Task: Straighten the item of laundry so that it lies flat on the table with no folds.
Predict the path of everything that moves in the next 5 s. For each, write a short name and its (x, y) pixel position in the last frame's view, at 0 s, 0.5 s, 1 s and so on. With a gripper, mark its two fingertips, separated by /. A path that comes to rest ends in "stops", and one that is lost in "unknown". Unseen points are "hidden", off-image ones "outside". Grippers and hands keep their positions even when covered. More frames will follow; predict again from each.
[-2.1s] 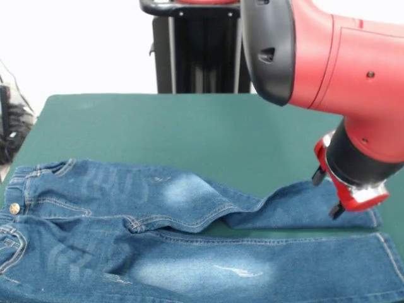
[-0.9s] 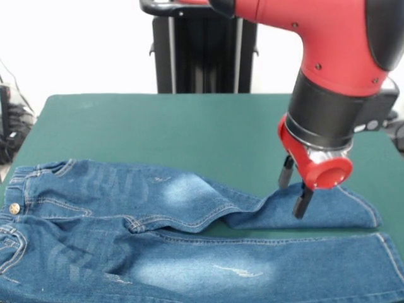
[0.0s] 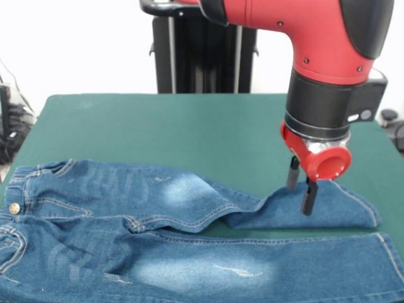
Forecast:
gripper: (304, 213)/(293, 194) (309, 205)/(299, 187) (292, 186)/(284, 169) (296, 184)/(286, 169) (316, 191)/(303, 178) (327, 190)/(312, 177) (324, 193)/(310, 181) (323, 196)/(309, 183) (318, 203)/(304, 191) stops

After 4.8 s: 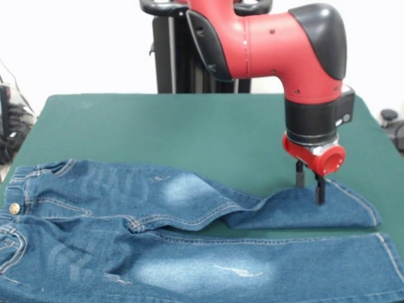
blue jeans: (188, 239) (188, 239) (188, 239) (188, 239) (188, 238) (189, 237) (189, 237) (188, 236) (186, 234) (182, 232) (179, 232)
gripper: (318, 203)/(304, 191) (315, 201)/(305, 192) (307, 196)/(307, 196) (307, 196)/(307, 196) (309, 182)/(309, 182) (309, 165)/(309, 165) (309, 163)/(309, 163) (306, 159)/(306, 159) (294, 133)/(294, 133) (265, 116)/(265, 116) (247, 110)/(247, 110)

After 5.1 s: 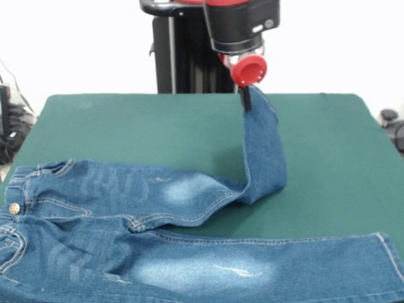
gripper: (246, 109)/(246, 109) (238, 107)/(238, 107) (221, 98)/(221, 98) (198, 73)/(198, 73) (192, 69)/(192, 69) (200, 86)/(200, 86) (217, 92)/(217, 92) (215, 84)/(215, 84) (204, 94)/(204, 94) (230, 90)/(230, 90) (278, 88)/(278, 88)

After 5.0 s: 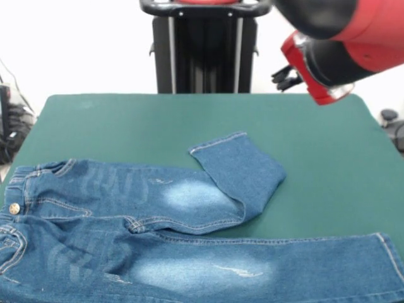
gripper: (279, 88)/(279, 88) (274, 89)/(274, 89) (270, 97)/(270, 97) (269, 177)/(269, 177) (267, 186)/(261, 179) (268, 185)/(254, 169) (264, 189)/(250, 173) (251, 190)/(239, 174) (274, 185)/(264, 168) (261, 185)/(248, 170) (200, 191)/(181, 180)

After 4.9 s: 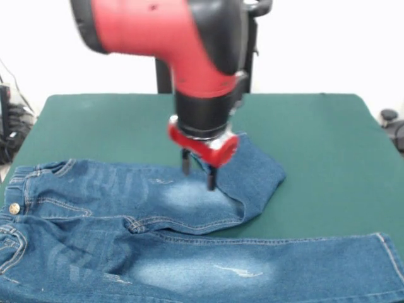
gripper: (208, 190)/(190, 178) (202, 200)/(181, 193) (225, 194)/(204, 190) (220, 177)/(200, 175) (250, 182)/(231, 183) (277, 167)/(258, 172) (255, 135)/(234, 142) (225, 130)/(205, 135) (219, 126)/(200, 132) (222, 124)/(204, 131) (226, 121)/(209, 127)

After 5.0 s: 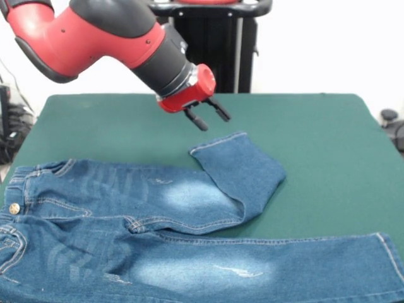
gripper: (226, 121)/(209, 127) (228, 114)/(212, 121) (233, 114)/(218, 121) (248, 123)/(232, 131) (246, 127)/(231, 135) (216, 129)/(202, 136) (212, 129)/(199, 136) (225, 132)/(211, 138) (225, 135)/(212, 142) (218, 132)/(206, 138) (215, 130)/(204, 136)

